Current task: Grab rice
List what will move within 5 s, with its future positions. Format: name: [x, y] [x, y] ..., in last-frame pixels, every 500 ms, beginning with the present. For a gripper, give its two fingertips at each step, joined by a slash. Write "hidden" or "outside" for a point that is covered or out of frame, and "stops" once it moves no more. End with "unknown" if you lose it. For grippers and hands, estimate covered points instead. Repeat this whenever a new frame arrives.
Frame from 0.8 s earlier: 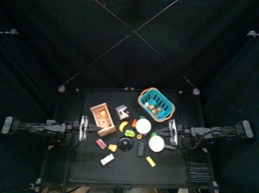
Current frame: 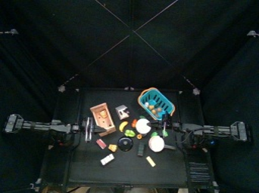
right gripper: [146, 123]/[146, 125] [144, 125]/[144, 130] [142, 126]/[142, 135] [140, 125]/[140, 135] [139, 125]/[139, 134] stops

